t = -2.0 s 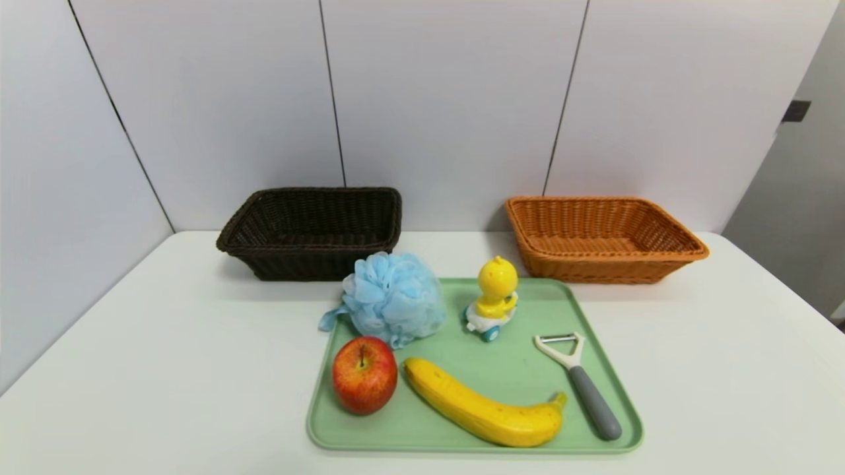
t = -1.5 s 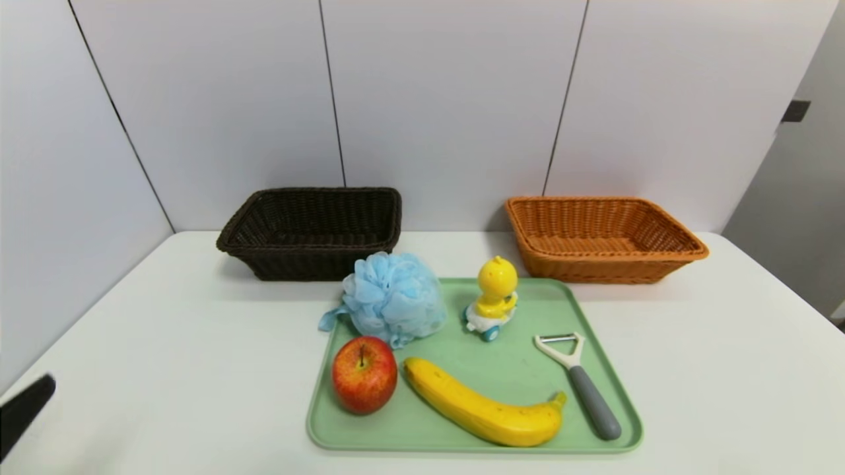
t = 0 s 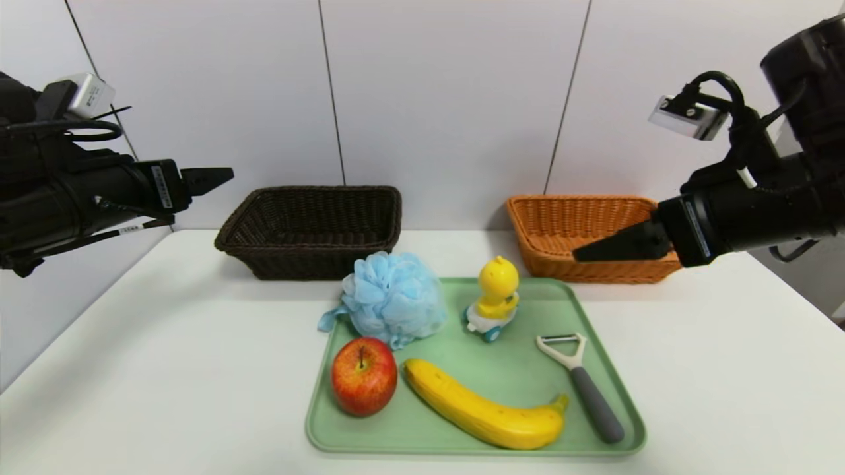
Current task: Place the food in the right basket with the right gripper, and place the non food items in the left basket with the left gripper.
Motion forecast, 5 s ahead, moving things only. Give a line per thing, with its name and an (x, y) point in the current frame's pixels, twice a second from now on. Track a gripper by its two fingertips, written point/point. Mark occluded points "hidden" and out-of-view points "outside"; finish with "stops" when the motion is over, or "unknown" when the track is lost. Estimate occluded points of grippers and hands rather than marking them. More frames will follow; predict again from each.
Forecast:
yellow banana: (483, 410) (483, 410) (483, 410) (483, 410) (483, 410) (483, 410) (483, 410) (478, 391) (469, 373) (494, 339) (533, 197)
robot's right gripper: (581, 251)/(624, 228) (574, 360)/(581, 293) (469, 387)/(480, 315) (446, 418)/(458, 345) (449, 421)/(462, 350) (443, 422)/(457, 354) (443, 427)/(456, 362) (448, 406)/(454, 377) (438, 381)/(443, 360) (461, 343)/(467, 319) (501, 177)/(514, 163)

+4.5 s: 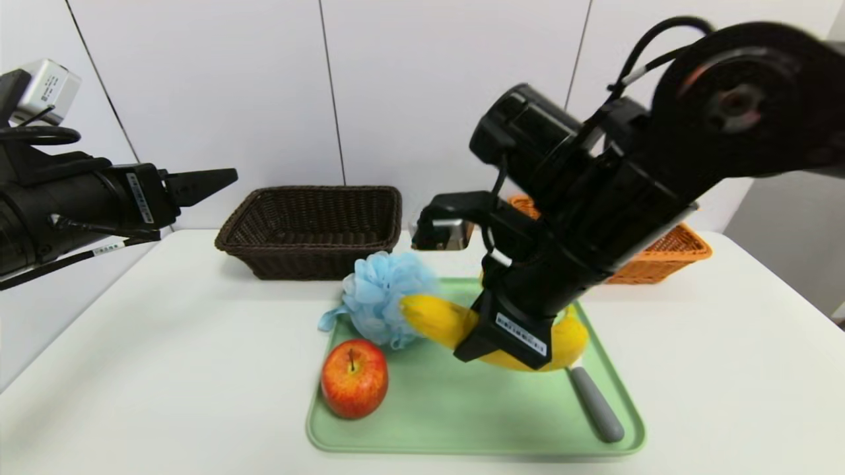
yellow banana: (496, 336) (536, 187) (604, 164) (620, 194) (610, 216) (604, 228) (603, 235) (605, 239) (605, 239) (605, 239) hidden
robot's left gripper: (168, 178)/(232, 174) (172, 183)/(236, 179) (170, 181)/(234, 177) (167, 180)/(231, 176) (166, 180)/(230, 176) (166, 180)/(231, 176) (166, 179)/(230, 175) (163, 180)/(228, 175) (154, 176)/(219, 169) (142, 177)/(209, 170) (135, 184)/(202, 178)
robot's right gripper: (462, 337)/(468, 313) (507, 167)/(520, 154) (592, 142)/(607, 135) (593, 184)/(606, 179) (586, 213)/(598, 208) (583, 222)/(602, 213) (572, 209)/(605, 191) (530, 172)/(571, 140) (410, 205)/(464, 161) (340, 342)/(404, 265) (323, 408)/(379, 330)

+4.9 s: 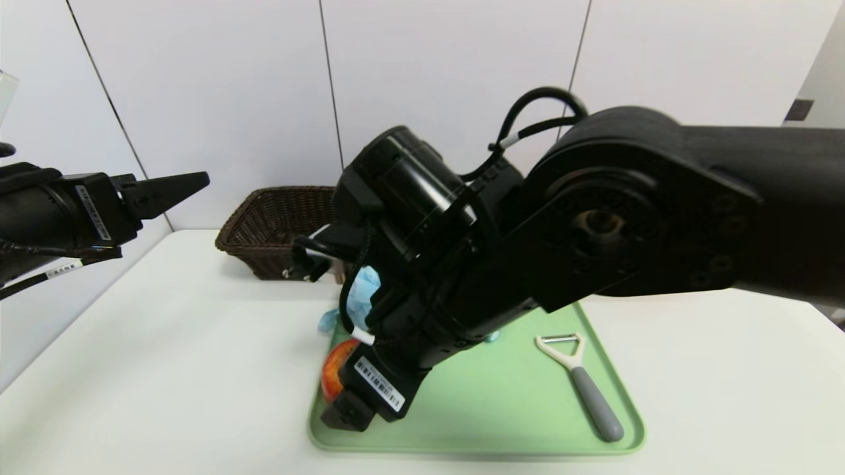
red apple: (354, 379) (351, 380) (353, 377) (355, 372) (355, 364) (357, 342) (445, 225) (560, 170) (602, 197) (609, 213) (607, 217)
robot's left gripper: (136, 184)/(204, 178) (135, 192)/(202, 188) (134, 193)/(202, 189) (133, 195)/(201, 190) (134, 196)/(202, 192) (135, 197)/(203, 193) (136, 196)/(204, 192) (139, 198)/(206, 194) (140, 200)/(207, 196) stops
robot's right gripper: (326, 401)/(384, 320) (331, 404)/(381, 337) (341, 397)/(386, 337) (333, 391)/(379, 333) (337, 382)/(372, 338) (322, 366)/(361, 319) (378, 235)/(426, 201) (538, 176)/(578, 162) (583, 203)/(620, 196) (589, 215)/(624, 208) (585, 222)/(624, 214)

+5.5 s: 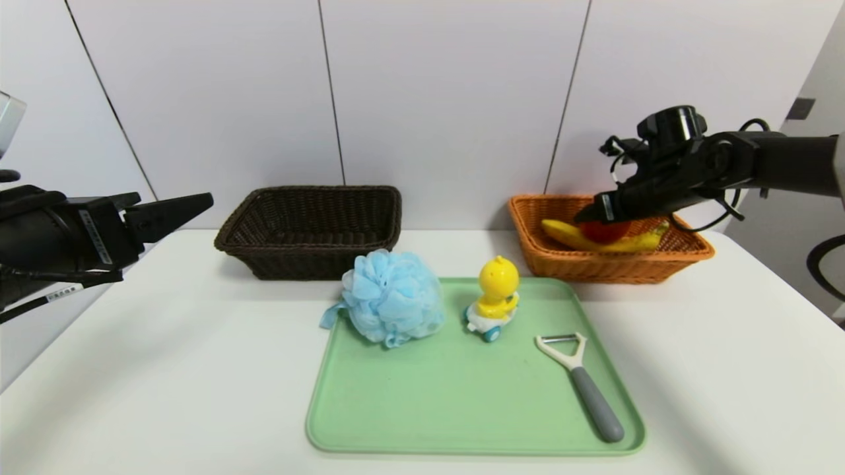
red apple: (605, 220) (612, 220) (643, 234) (643, 234) (643, 234) (643, 234) hidden (643, 234) stops
robot's left gripper: (140, 202)/(207, 199) (133, 199)/(201, 195) (129, 201)/(198, 198) (129, 208)/(197, 205) (126, 216)/(194, 214) (128, 227)/(197, 225) (125, 236)/(194, 236) stops
robot's right gripper: (585, 215)/(630, 207) (619, 169)/(676, 159) (708, 200)/(787, 186) (803, 329)/outside (746, 328)/(814, 285) (627, 351)/(687, 313) (566, 386)/(627, 350) (557, 391)/(617, 360) (545, 399)/(602, 370) (541, 407)/(598, 378) (542, 408)/(599, 378)

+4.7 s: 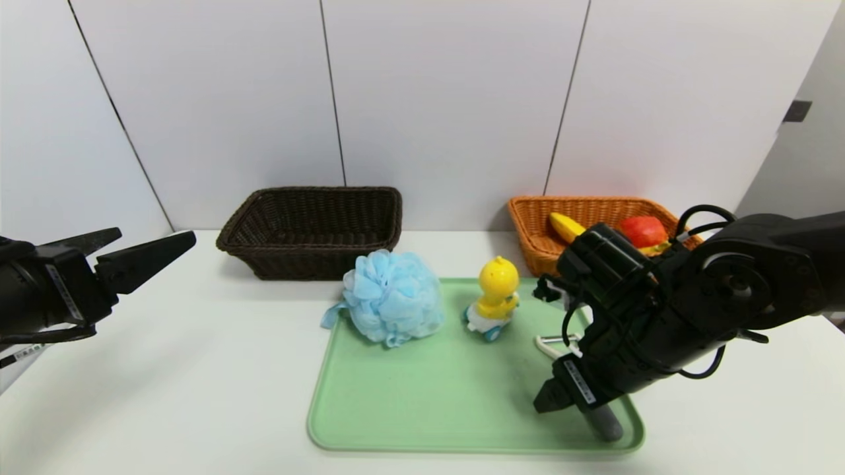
peeler with gray handle: (582, 384) (582, 384) (579, 386) (571, 389) (554, 393) (545, 396) stops
robot's right gripper: (542, 407)/(598, 378) (543, 410)/(599, 379) (565, 407)/(593, 391) (573, 396)/(582, 391) (535, 292)/(541, 288) (475, 214)/(477, 213) (509, 277)/(522, 269) (572, 366)/(608, 325) (611, 396)/(619, 326) (592, 390)/(582, 316) (581, 393)/(570, 323)

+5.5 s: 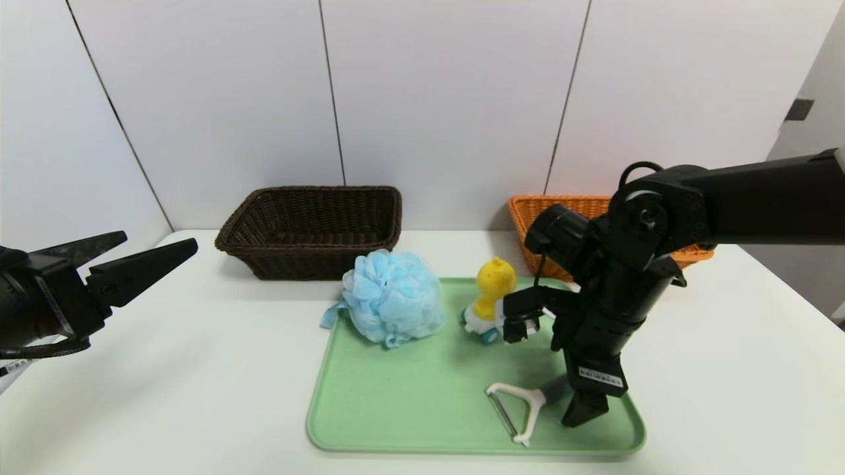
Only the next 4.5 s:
peeler with gray handle: (543, 397) (543, 397) (543, 397) (543, 389) (549, 377) (548, 343) (479, 258) (406, 169) (346, 166) (341, 182)
robot's right gripper: (569, 410)/(558, 340) (560, 410)/(551, 342) (560, 408)/(553, 347) (555, 385)/(553, 369) (556, 380)/(554, 371) (551, 343)/(551, 333) (538, 299)/(539, 288) (415, 173)/(422, 166) (343, 160)/(351, 155) (340, 191)/(352, 184)

